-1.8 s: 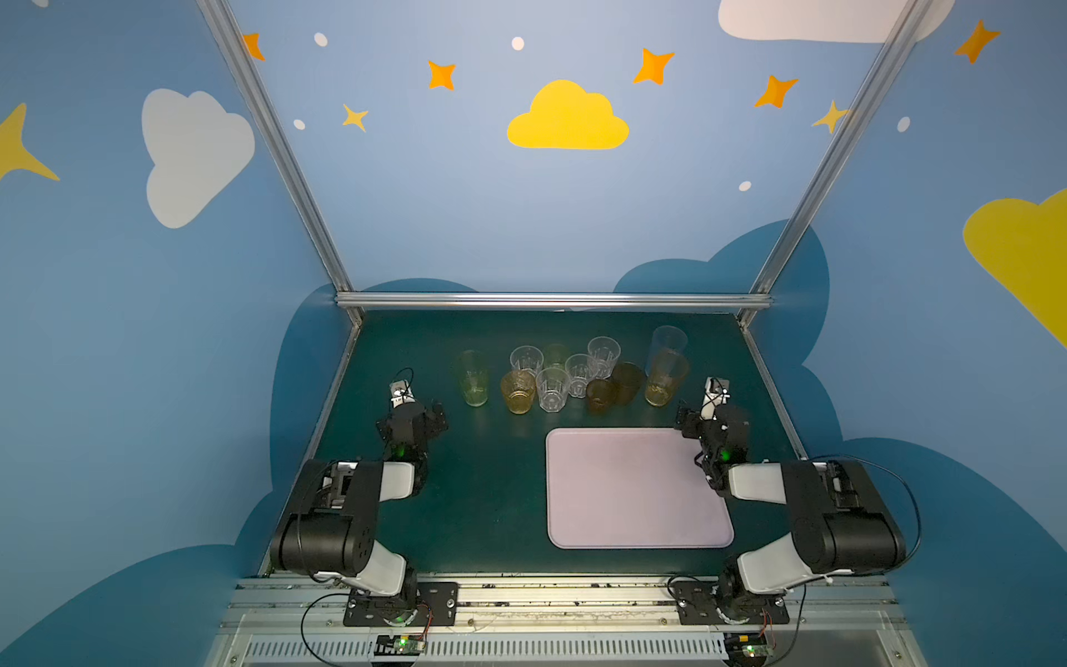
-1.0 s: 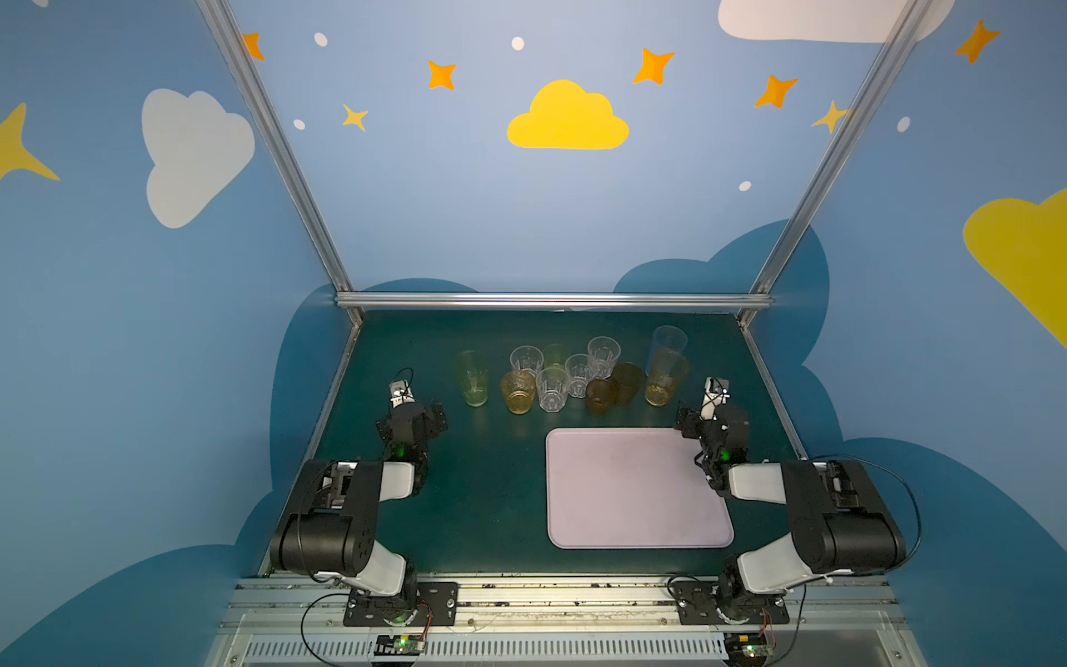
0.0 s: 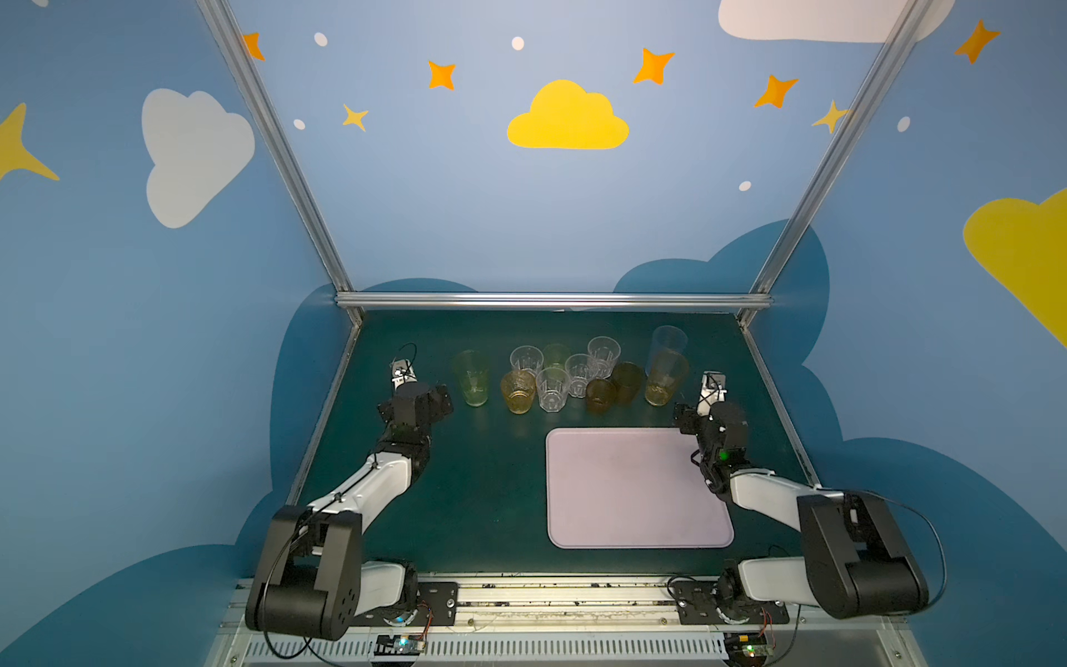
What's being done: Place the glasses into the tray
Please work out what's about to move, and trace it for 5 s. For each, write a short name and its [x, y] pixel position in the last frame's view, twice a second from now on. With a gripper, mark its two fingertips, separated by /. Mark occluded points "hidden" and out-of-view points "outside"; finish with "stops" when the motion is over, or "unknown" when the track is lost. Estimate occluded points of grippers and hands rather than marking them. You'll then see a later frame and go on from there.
robot's left gripper: [397, 392]/[439, 384] [384, 406]/[428, 389] [403, 415]/[446, 400] [449, 429]/[492, 426] stops
robot's right gripper: [682, 395]/[719, 397] [699, 392]/[737, 403] [697, 418]/[732, 435] [677, 433]/[709, 451] [640, 418]/[669, 432] [609, 397]/[630, 409] [600, 390]/[618, 400] [599, 396]/[611, 402] [603, 399]/[615, 406] [608, 399]/[617, 405] [614, 403]/[616, 404]

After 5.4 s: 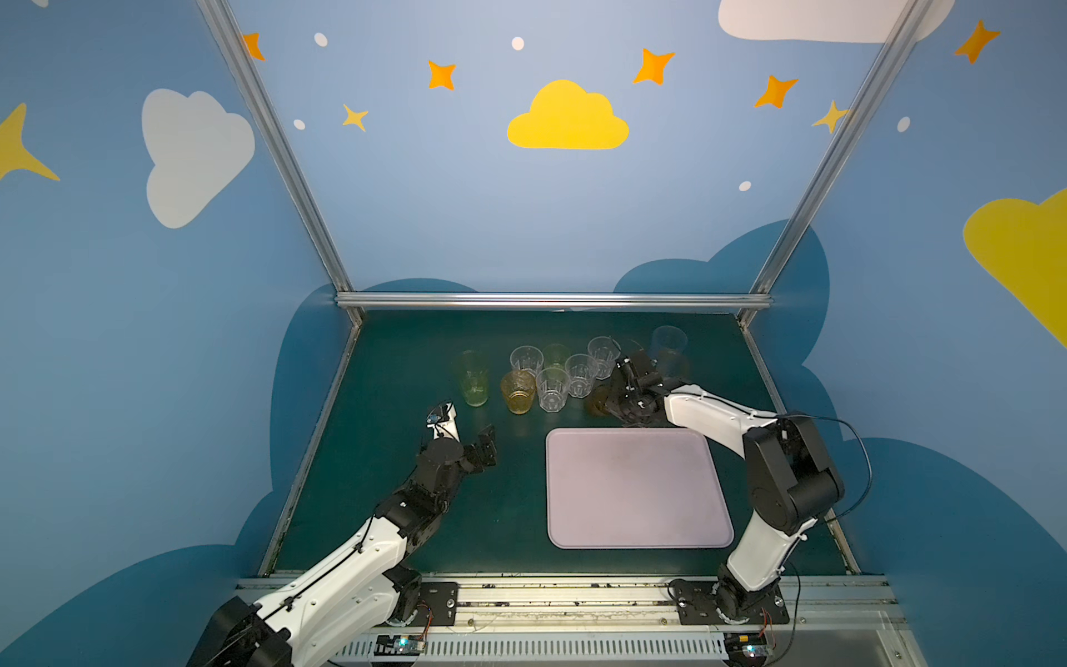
dark amber glass: [600, 399] [615, 421] [650, 457] [688, 500] stops
robot's left gripper: [454, 431]/[494, 429] [454, 432]/[494, 429] [493, 423]/[530, 431] [528, 431]/[562, 449] [522, 427]/[558, 445] [519, 427]/[555, 443] [507, 433]/[546, 442] [518, 457]/[553, 459] [537, 463]/[554, 464] [543, 467]/[554, 468] [546, 469]/[551, 470]
robot's right gripper: [615, 406]/[616, 406] [624, 419]/[625, 419] [670, 455]/[671, 455] [708, 507]/[709, 508] [717, 517]/[718, 518] [697, 508]/[722, 521] [692, 477]/[732, 498] [673, 437]/[709, 452] [664, 427]/[696, 443] stops

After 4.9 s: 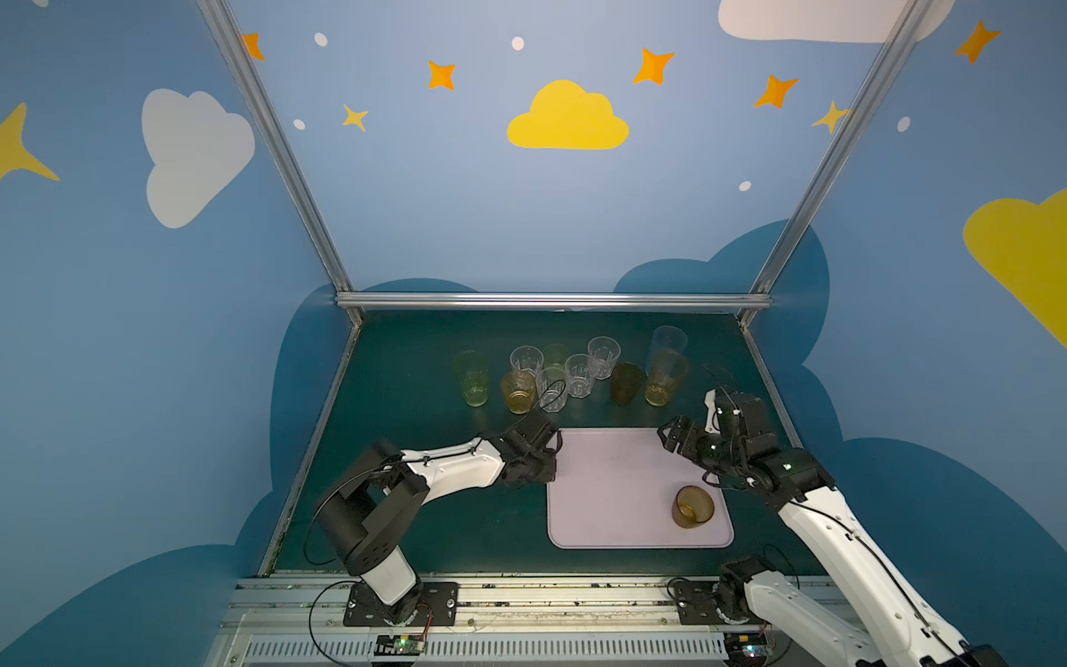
dark amber glass: [694, 507] [694, 507] [694, 507] [694, 507] [686, 505] [669, 502] [644, 499] [635, 497] stops
pale pink tray: [637, 487] [637, 487] [637, 487] [637, 487] [631, 486] [614, 484] [591, 481] stops
robot's left gripper: [546, 468]/[552, 468] [545, 469]/[551, 469] [546, 469]/[550, 470] [547, 469]/[551, 470] [547, 469]/[551, 470] [530, 466]/[533, 466] [500, 463]/[506, 462] [483, 458]/[502, 456] [471, 437]/[510, 430] [479, 437]/[515, 432] [486, 432]/[521, 429]
robot's right gripper: [661, 429]/[692, 445] [661, 430]/[693, 446] [662, 431]/[694, 447] [664, 431]/[696, 448] [666, 432]/[698, 449] [667, 433]/[699, 450] [666, 433]/[698, 451] [662, 435]/[693, 453] [647, 420]/[675, 438] [622, 382]/[638, 386] [607, 373]/[620, 374]

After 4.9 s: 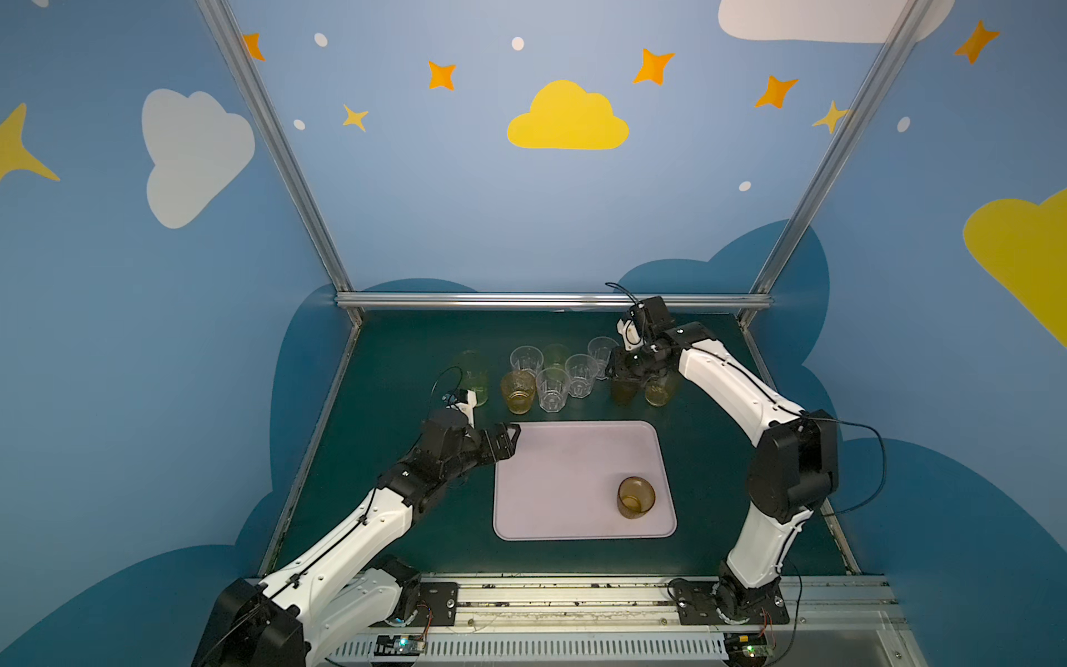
dark amber glass: [625, 384] [625, 384] [625, 384] [626, 385] [625, 385] [624, 384] [626, 395] [629, 435] [633, 459] stops
robot's right gripper: [607, 372]/[620, 373] [608, 373]/[618, 373] [612, 377]/[619, 377] [611, 379]/[614, 380] [612, 379]/[613, 379] [609, 377]/[610, 377] [612, 388]/[613, 388] [611, 429]/[612, 429] [614, 454]/[615, 454] [616, 456]/[617, 456] [607, 453]/[627, 452]

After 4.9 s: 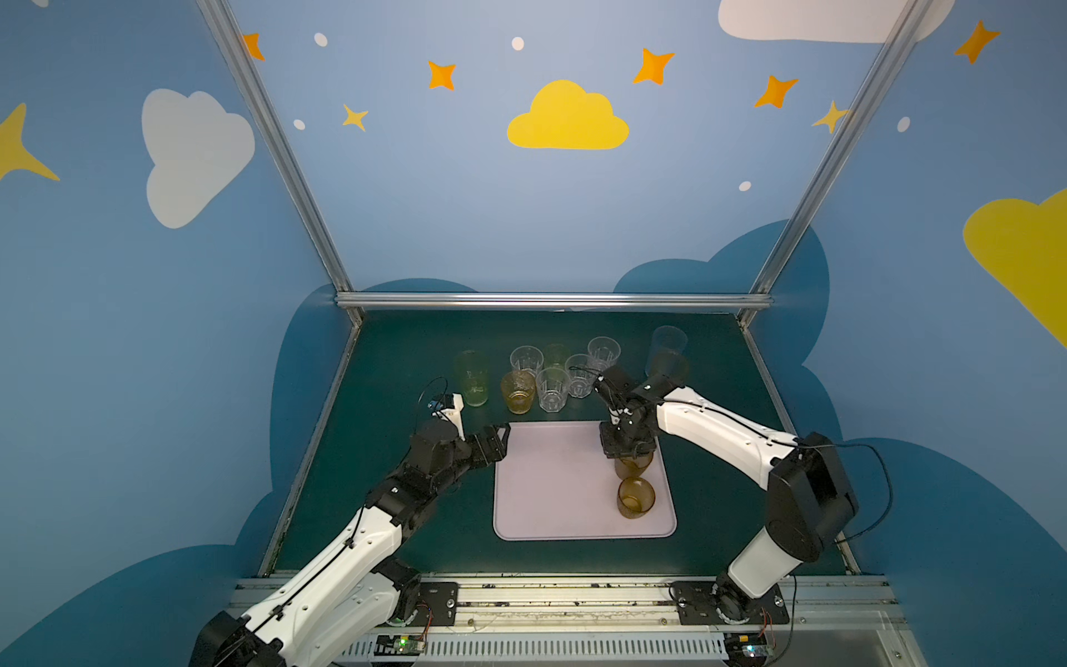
robot's left gripper: [475, 431]/[510, 427] [469, 432]/[505, 426] [460, 408]/[499, 395] [458, 419]/[498, 406] [472, 416]/[511, 403] [484, 414]/[514, 404] [496, 400]/[516, 394] [503, 394]/[515, 391] [499, 393]/[509, 390] stops
robot's right gripper: [609, 453]/[625, 452] [600, 444]/[632, 442] [590, 412]/[626, 409] [596, 396]/[631, 396] [612, 410]/[645, 413] [616, 419]/[647, 423] [622, 426]/[652, 431] [624, 429]/[654, 433] [624, 432]/[653, 436] stops

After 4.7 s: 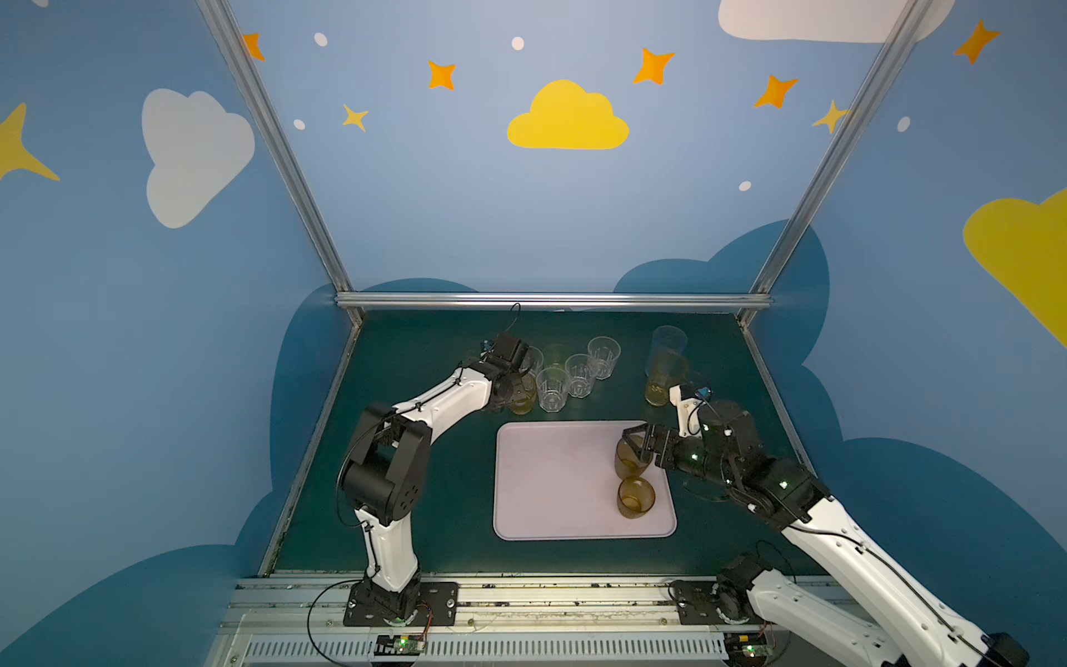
short yellow glass: [520, 392] [518, 395] [517, 398] [517, 403] [524, 417] [513, 443] [530, 467] [560, 480] [594, 497] stops
robot's left gripper: [504, 393]/[509, 392] [505, 395]/[506, 395] [501, 397]/[501, 397] [499, 401]/[500, 401] [513, 417]/[513, 417] [490, 449]/[491, 449] [514, 467]/[515, 467] [544, 478]/[545, 478] [577, 491]/[577, 491] [578, 497]/[579, 497] [574, 495]/[587, 497]
robot's right gripper: [624, 433]/[654, 439] [627, 440]/[656, 446] [630, 441]/[659, 447] [635, 444]/[664, 450] [643, 441]/[672, 449] [623, 446]/[652, 450] [623, 455]/[651, 458] [626, 466]/[653, 469] [638, 473]/[666, 477] [643, 477]/[672, 481] [643, 481]/[672, 486]

